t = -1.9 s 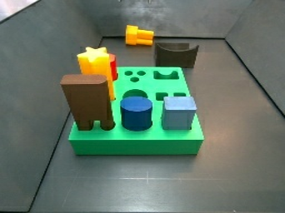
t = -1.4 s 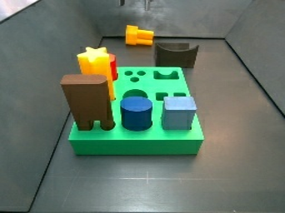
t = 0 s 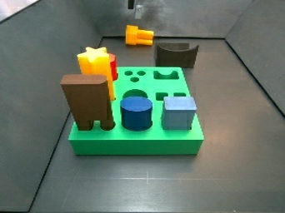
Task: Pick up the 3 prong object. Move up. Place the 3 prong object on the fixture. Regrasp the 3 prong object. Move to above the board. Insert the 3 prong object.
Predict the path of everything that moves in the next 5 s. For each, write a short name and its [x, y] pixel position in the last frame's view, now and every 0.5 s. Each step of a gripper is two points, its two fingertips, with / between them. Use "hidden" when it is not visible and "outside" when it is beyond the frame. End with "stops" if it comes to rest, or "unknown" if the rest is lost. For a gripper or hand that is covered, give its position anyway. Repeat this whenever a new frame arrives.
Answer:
orange three-prong object: [138, 36] [138, 36] [138, 36] [138, 36] [139, 36] [139, 37] [140, 38] [140, 37] [141, 30] [143, 17] [144, 5]
gripper: [139, 18]/[132, 10] [135, 27]/[134, 19] [132, 35]/[135, 28] [131, 44]/[135, 36] [131, 48]/[135, 40] [131, 49]/[134, 41] [132, 46]/[134, 42] [133, 46]/[135, 42] [134, 40]/[136, 36] [134, 26]/[136, 22] [134, 10]/[136, 7]

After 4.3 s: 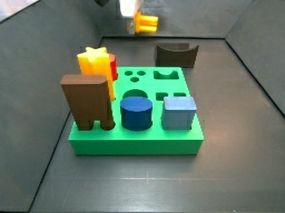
orange three-prong object: [142, 23] [143, 9] [145, 0] hidden hidden hidden hidden [183, 0] [181, 1] [178, 7] [178, 22]
gripper: [134, 32]/[136, 28] [134, 16]/[136, 13] [134, 0]/outside outside outside outside [184, 4]/[171, 5] [191, 5]/[177, 8] [189, 5]/[175, 7] [187, 10]/[173, 11] [184, 37]/[172, 37]

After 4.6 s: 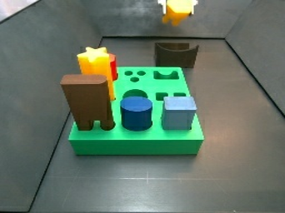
orange three-prong object: [178, 10] [178, 24] [178, 39] stops
gripper: [186, 15]/[173, 15] [184, 42]/[172, 41] [184, 48]/[172, 48] [191, 48]/[165, 47] [196, 29]/[168, 28] [201, 11]/[170, 9] [204, 2]/outside [203, 2]/outside [202, 1]/outside outside outside

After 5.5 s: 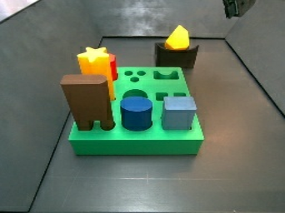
orange three-prong object: [177, 40] [177, 40] [177, 40] [177, 40] [177, 40] [177, 40] [176, 36] [176, 19] [176, 8] hidden hidden
gripper: outside outside outside [192, 13]/[163, 12] [189, 31]/[162, 30] [187, 46]/[161, 46] [181, 42]/[169, 41] [180, 24]/[168, 23] [181, 3]/[168, 2] outside outside

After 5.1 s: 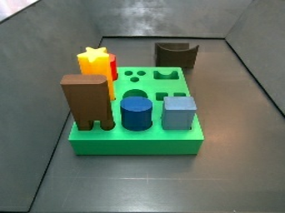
orange three-prong object: hidden hidden hidden hidden hidden [144, 13] [138, 23] [139, 34] [139, 42] [137, 47] [136, 54]
gripper: outside outside outside outside outside [161, 3]/outside [145, 27]/[126, 21] [147, 36]/[131, 31] [144, 45]/[132, 40] [142, 48]/[130, 43] [139, 55]/[128, 50]

